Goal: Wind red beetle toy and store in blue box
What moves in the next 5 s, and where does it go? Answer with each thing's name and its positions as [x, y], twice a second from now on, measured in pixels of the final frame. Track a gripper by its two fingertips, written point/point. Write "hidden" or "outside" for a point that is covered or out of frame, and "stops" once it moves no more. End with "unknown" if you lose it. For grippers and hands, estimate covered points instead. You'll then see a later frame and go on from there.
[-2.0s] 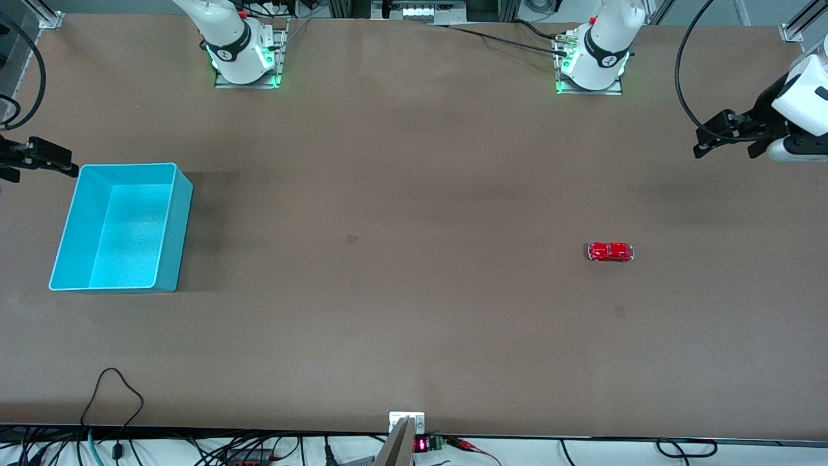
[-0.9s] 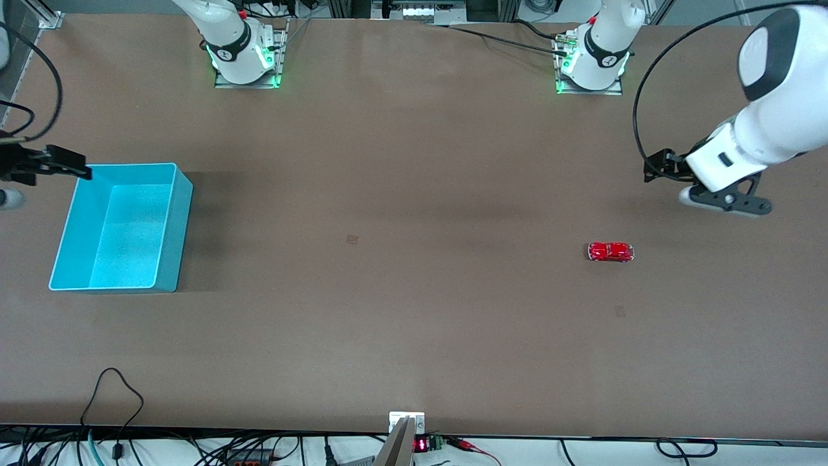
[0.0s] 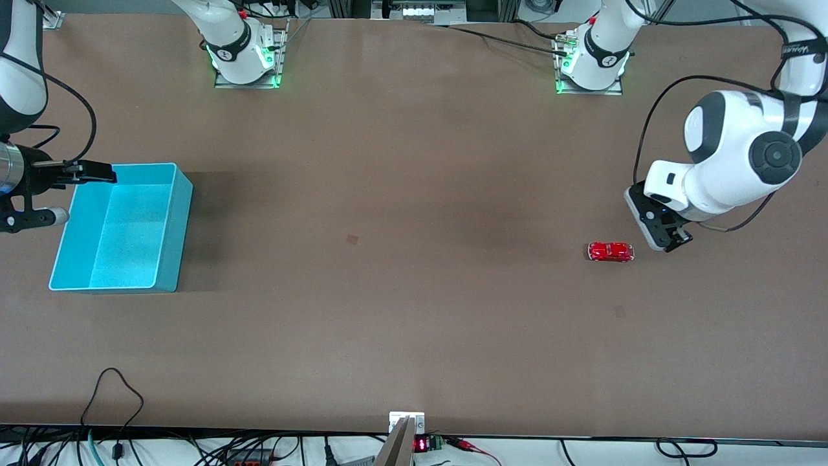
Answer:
red beetle toy car: [611, 252] [611, 252] [611, 252] [611, 252] [611, 252] [611, 252] [611, 251] [611, 251] [616, 251] [638, 250] [669, 248]
robot's left gripper: [632, 205]/[651, 240] [626, 226]/[634, 262] [621, 236]/[627, 270] [614, 231]/[619, 263] [614, 234]/[617, 263] [613, 242]/[615, 258] [613, 243]/[615, 258] [613, 243]/[615, 258] [614, 243]/[616, 257] [639, 242]/[640, 257] [674, 241]/[676, 255]
robot's right gripper: [67, 184]/[113, 178] [68, 182]/[113, 176] [59, 202]/[107, 196] [69, 222]/[116, 215] [94, 209]/[138, 203] [100, 202]/[143, 196] stops

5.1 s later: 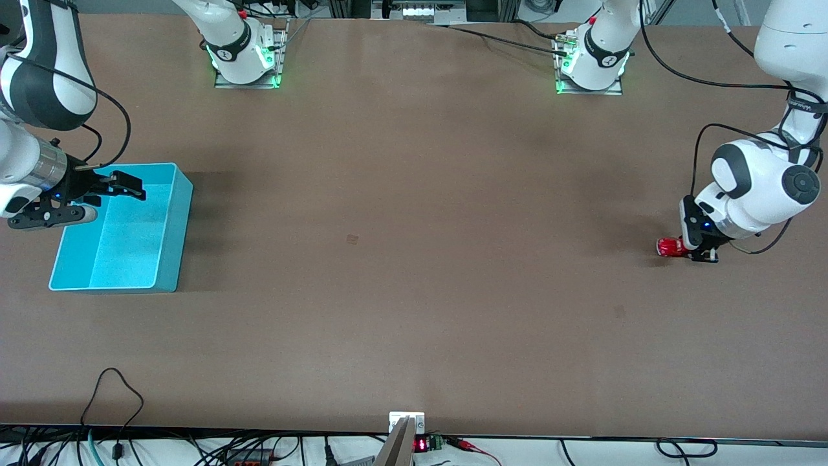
red beetle toy car: [678, 247] [673, 246] [574, 240] [422, 229] [262, 217] [223, 214] stops
robot's left gripper: [682, 240]/[685, 255] [684, 231]/[686, 257] [680, 230]/[678, 265] [674, 238]/[687, 274] [683, 256]/[713, 289] [683, 260]/[724, 270] [699, 237]/[748, 238] [694, 211]/[741, 208] [697, 210]/[745, 207] [701, 192]/[750, 190] [693, 193]/[741, 192]
robot's right gripper: [102, 202]/[142, 196] [103, 201]/[143, 196] [104, 201]/[144, 195] [104, 200]/[144, 194] [104, 200]/[144, 194] [105, 200]/[144, 194] [117, 192]/[156, 185] [145, 191]/[179, 177] [187, 200]/[207, 170] [205, 214]/[213, 182] [215, 220]/[221, 189]

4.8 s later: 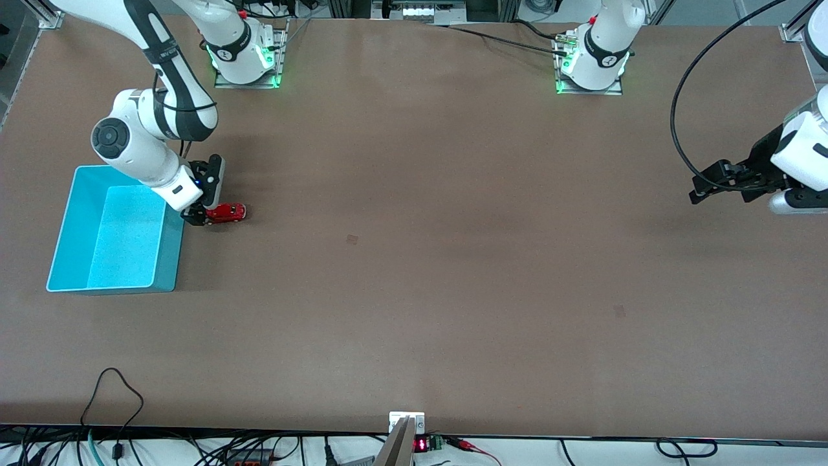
red beetle toy car: [224, 214] [224, 214] [225, 217] [219, 221] [190, 225] [161, 228] [130, 224] [131, 212] [140, 212] stops
robot's left gripper: [694, 199]/[741, 197] [697, 187]/[746, 186] [696, 184]/[745, 183] [696, 183]/[745, 182] [696, 183]/[745, 182] [703, 184]/[752, 182] [702, 186]/[751, 184] [702, 187]/[751, 185] [703, 187]/[750, 185] [706, 190]/[754, 187] [697, 192]/[746, 191]
robot's right gripper: [211, 218]/[217, 187] [220, 222]/[225, 192] [226, 220]/[228, 202] [224, 230]/[229, 216] [193, 241]/[204, 228] [153, 236]/[169, 230] [121, 228]/[137, 225] [123, 214]/[138, 213] [128, 212]/[145, 212] [102, 214]/[135, 213] [38, 202]/[81, 195]

